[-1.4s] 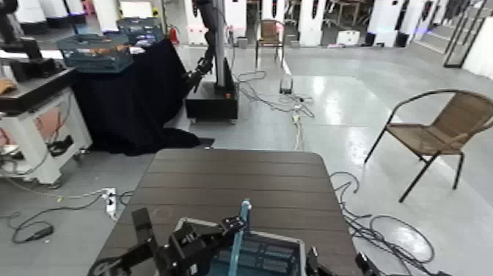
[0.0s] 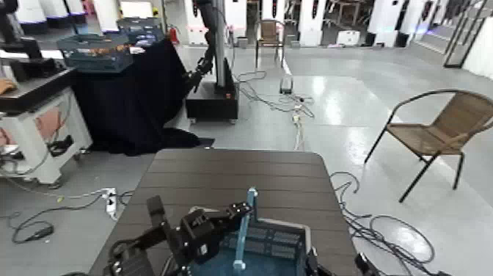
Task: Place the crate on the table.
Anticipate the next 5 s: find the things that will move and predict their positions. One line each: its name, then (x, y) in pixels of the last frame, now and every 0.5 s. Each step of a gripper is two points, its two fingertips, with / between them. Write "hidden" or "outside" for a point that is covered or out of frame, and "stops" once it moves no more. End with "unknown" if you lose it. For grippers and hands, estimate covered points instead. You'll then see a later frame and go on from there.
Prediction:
blue plastic crate with handle: (246, 259) (245, 244) (244, 236) (239, 229) (236, 228) stops
robot's left gripper: (248, 213)/(248, 210) (248, 195)/(248, 193) (247, 183)/(247, 181) (243, 176)/(243, 174) (240, 178)/(240, 176) (237, 178)/(237, 176) (233, 185)/(232, 173) (224, 198)/(220, 168) (208, 194)/(210, 166) (173, 181)/(191, 167) (137, 198)/(168, 192)

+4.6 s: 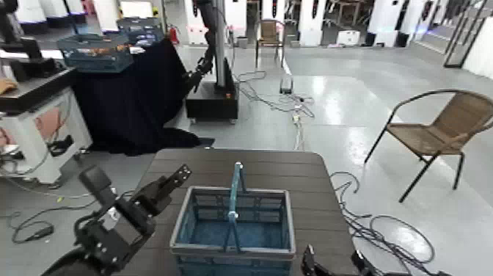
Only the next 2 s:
robot's left gripper: (165, 182)/(186, 171) (132, 205)/(165, 199) (120, 234)/(163, 232) (114, 251)/(162, 252) (115, 252)/(163, 253)

